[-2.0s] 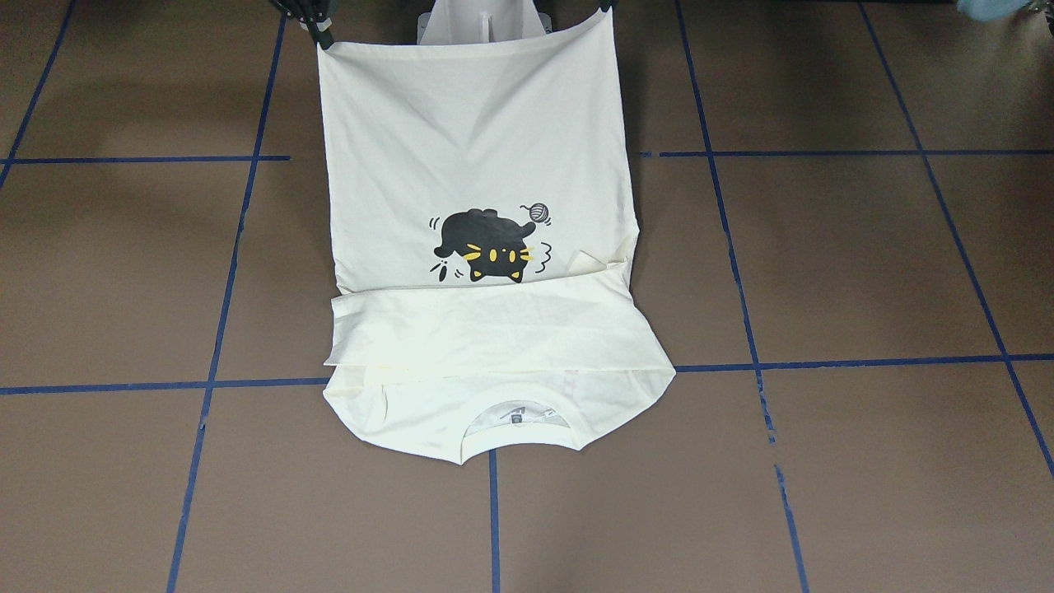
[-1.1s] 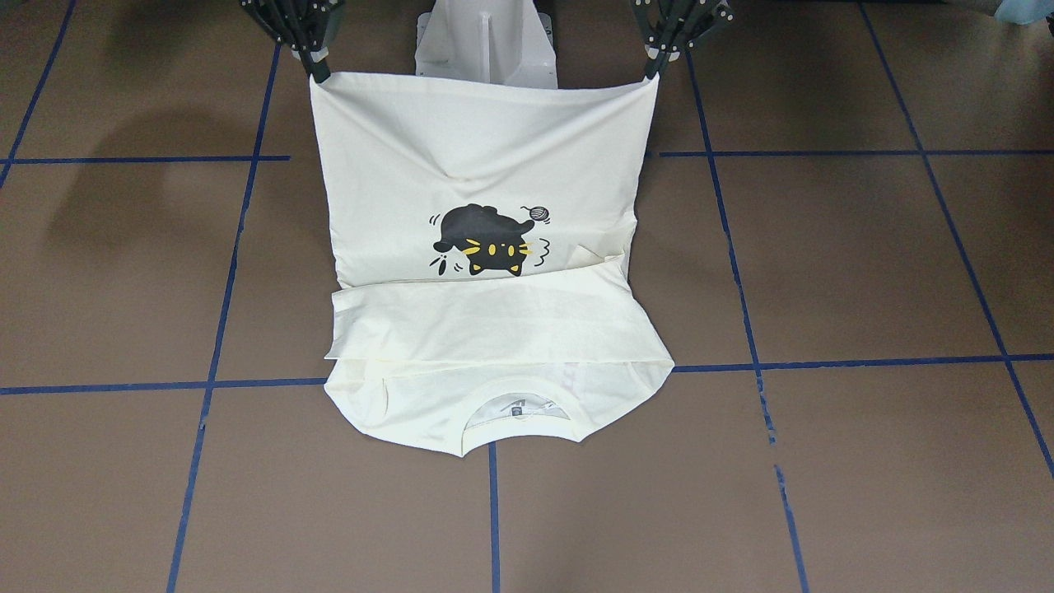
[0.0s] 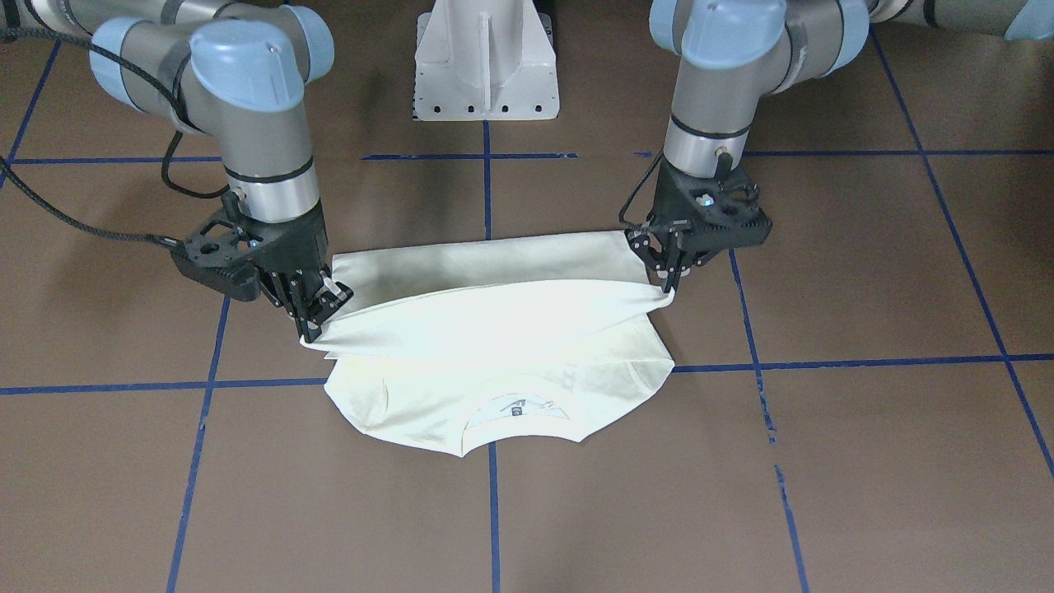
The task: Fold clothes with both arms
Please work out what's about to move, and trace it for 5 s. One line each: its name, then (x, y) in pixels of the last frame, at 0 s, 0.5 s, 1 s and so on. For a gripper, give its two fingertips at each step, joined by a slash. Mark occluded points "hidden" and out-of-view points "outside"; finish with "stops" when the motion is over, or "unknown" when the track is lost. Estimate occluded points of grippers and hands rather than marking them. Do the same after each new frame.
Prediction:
white cat-print shirt: (497, 336) (497, 336) (497, 336) (497, 336) (497, 336) (497, 336) (497, 336) (510, 341) (550, 358) (580, 386) (605, 422)
robot's left gripper: (668, 287)/(666, 287) (666, 360)/(666, 360) (667, 372)/(664, 372) (695, 343)/(644, 341) (679, 269)/(624, 262) (658, 245)/(621, 240) (643, 238)/(614, 234) (632, 239)/(631, 239) (710, 307)/(708, 307) (764, 450)/(762, 450) (785, 527)/(764, 526)
robot's right gripper: (313, 336)/(311, 335) (325, 398)/(323, 397) (338, 394)/(332, 392) (360, 386)/(316, 378) (366, 377)/(303, 368) (364, 377)/(301, 367) (362, 377)/(299, 367) (362, 377)/(299, 368) (362, 378)/(300, 368) (365, 377)/(302, 367) (381, 372)/(318, 363)

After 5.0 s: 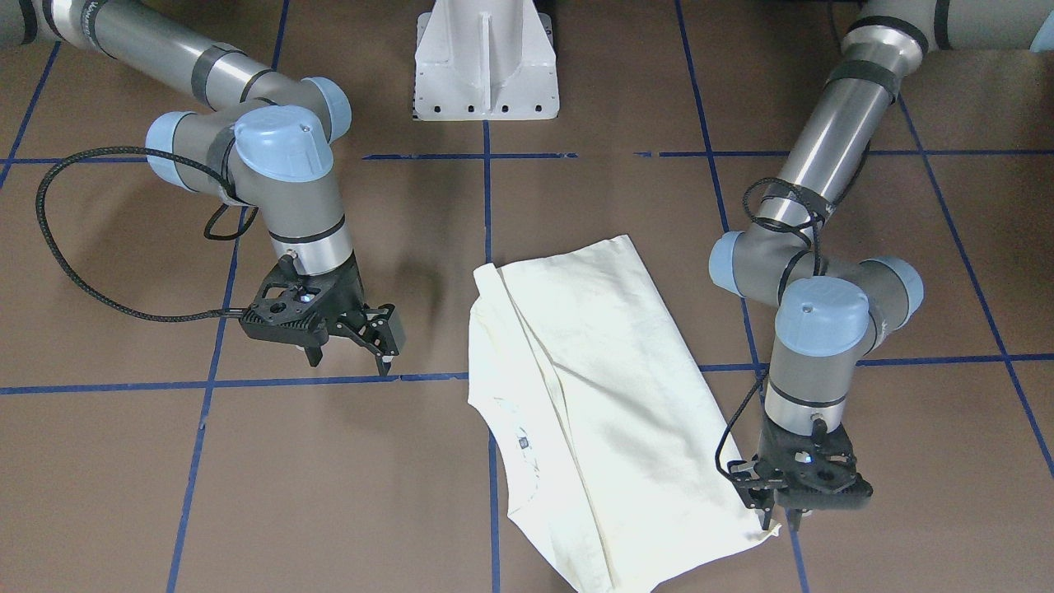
white cat-print shirt: (606, 423) (606, 423) (606, 423) (606, 423) (606, 423) (606, 423) (585, 411) (536, 381) (523, 375) stops
robot's left gripper: (786, 526)/(764, 526) (834, 489)/(765, 476) (842, 475)/(770, 459) (842, 475)/(770, 458) (841, 474)/(769, 458) (838, 473)/(767, 457) (835, 472)/(765, 456) (835, 472)/(764, 456) (835, 466)/(765, 449) (825, 453)/(756, 434) (881, 455)/(810, 425)
robot's right gripper: (383, 372)/(320, 363) (451, 379)/(393, 366) (493, 394)/(449, 382) (491, 385)/(461, 378) (489, 382)/(464, 376) (480, 379)/(479, 379) (470, 361)/(468, 361) (425, 309)/(424, 308) (418, 291)/(398, 289) (440, 270)/(382, 276) (460, 265)/(398, 279)

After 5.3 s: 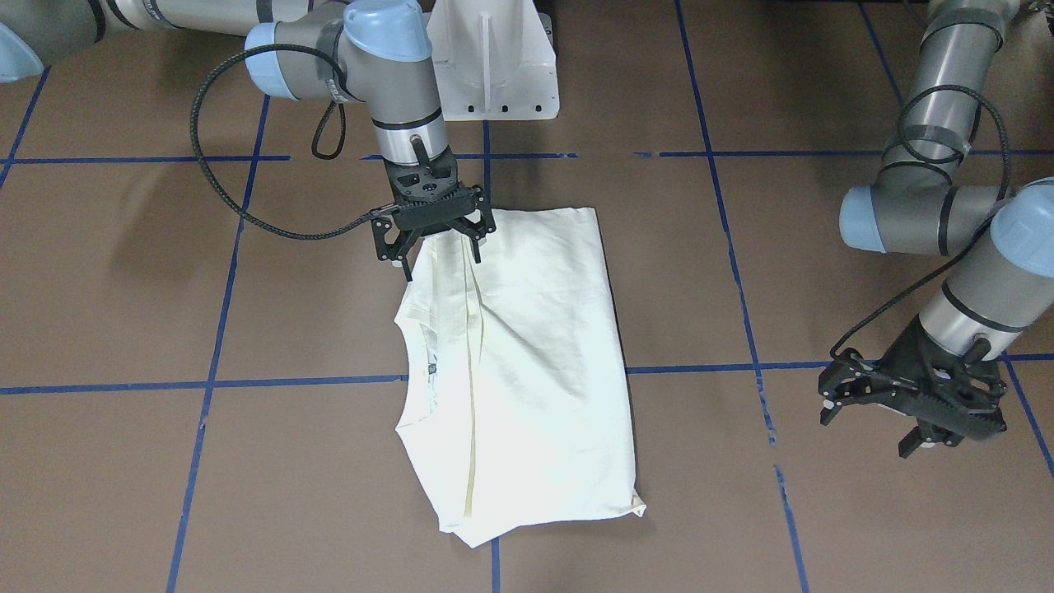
robot's left gripper: (897, 453)/(824, 422) (898, 452)/(825, 421) (898, 452)/(825, 421) (897, 452)/(825, 421) (897, 452)/(825, 421) (897, 452)/(824, 421) (896, 451)/(824, 421) (896, 451)/(823, 421) (894, 451)/(822, 421) (893, 449)/(821, 421) (837, 396)/(771, 377)
robot's right gripper: (474, 261)/(413, 278) (488, 284)/(431, 295) (485, 293)/(434, 301) (489, 287)/(440, 289) (484, 290)/(434, 290) (474, 295)/(424, 294) (467, 300)/(417, 300) (438, 308)/(385, 309) (389, 304)/(334, 307) (398, 301)/(337, 306) (422, 274)/(360, 285)

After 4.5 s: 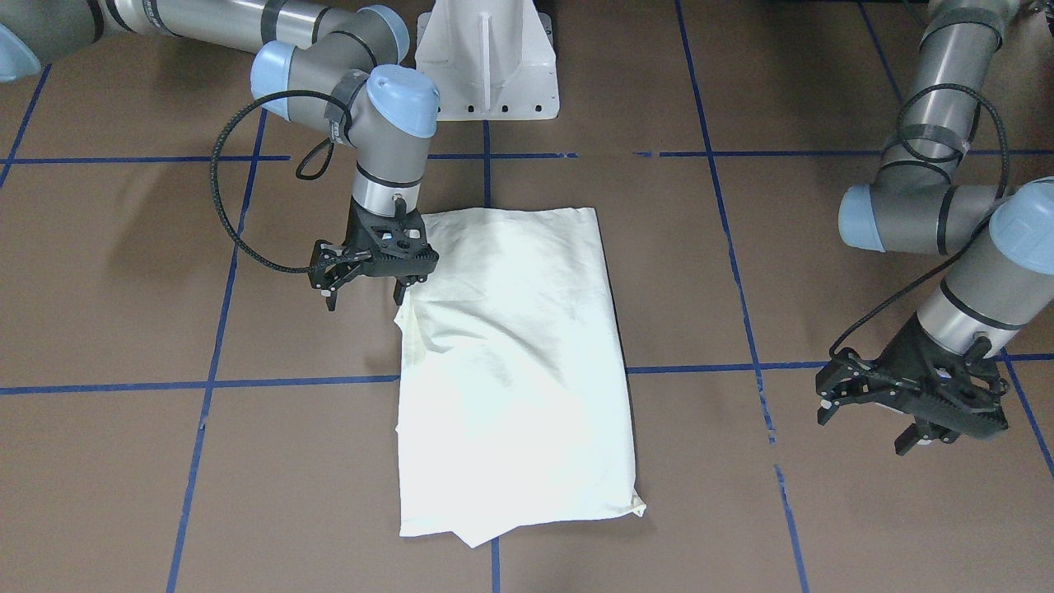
robot's left gripper: (894, 450)/(821, 421) (845, 404)/(778, 384) (726, 298)/(675, 288) (623, 240)/(590, 240) (595, 221)/(571, 222) (600, 220)/(576, 222) (599, 214)/(574, 216) stops
robot's right gripper: (394, 302)/(333, 307) (421, 277)/(360, 287) (427, 237)/(370, 242) (412, 221)/(364, 227) stops

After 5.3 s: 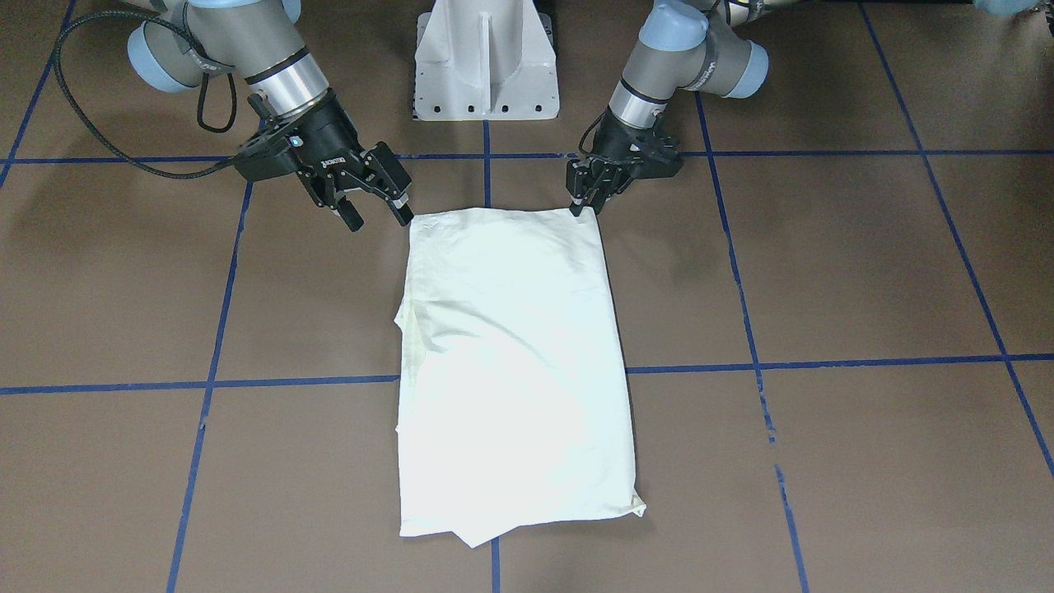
robot's right gripper: (408, 224)/(362, 229) (410, 222)/(364, 227) (423, 209)/(385, 205) (446, 181)/(415, 171) (466, 194)/(437, 181) (477, 212)/(448, 198) (480, 223)/(452, 207) (479, 227)/(452, 211) (478, 232)/(451, 217) (477, 237)/(451, 221) (475, 238)/(454, 225)

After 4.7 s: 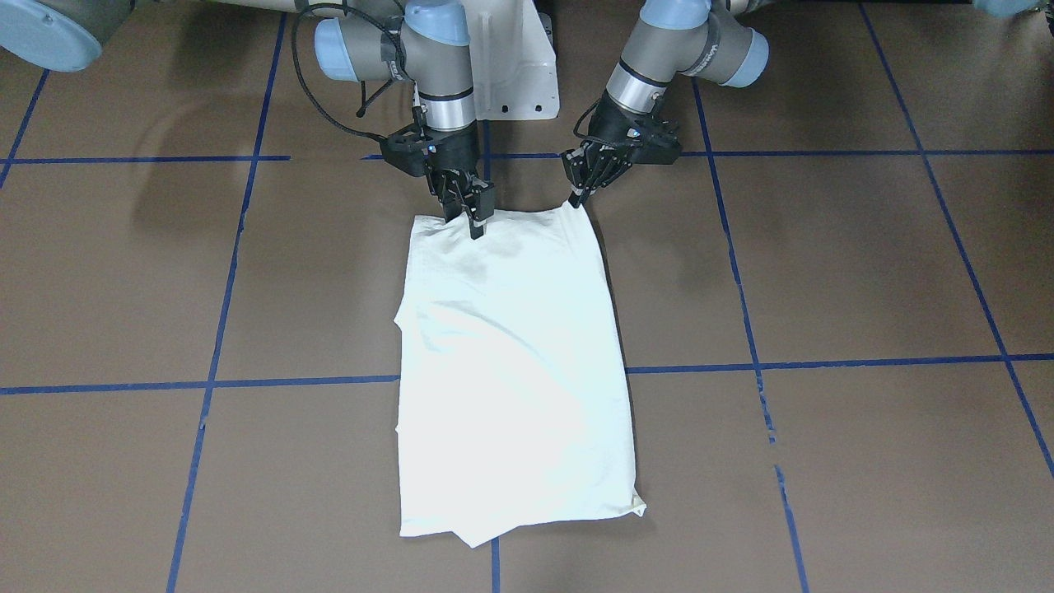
white cat-print shirt: (512, 376) (512, 376) (514, 364) (518, 330) (520, 293) (503, 245) (507, 270) (512, 297) (511, 309) stops
robot's left gripper: (574, 207)/(574, 207) (574, 207)/(573, 207) (573, 206)/(572, 206) (571, 197)/(570, 197) (576, 117)/(575, 117) (582, 95)/(581, 95) (582, 138)/(580, 138) (592, 201)/(591, 201) (599, 257)/(598, 257) (603, 301)/(602, 301) (599, 323)/(598, 323)
robot's right gripper: (477, 237)/(452, 223) (473, 239)/(455, 228) (470, 238)/(465, 234) (472, 236)/(471, 235) (459, 159)/(457, 158) (453, 126)/(452, 126) (457, 180)/(456, 179) (472, 260)/(471, 259) (473, 310)/(471, 309) (469, 330)/(468, 329) (465, 344)/(463, 343)

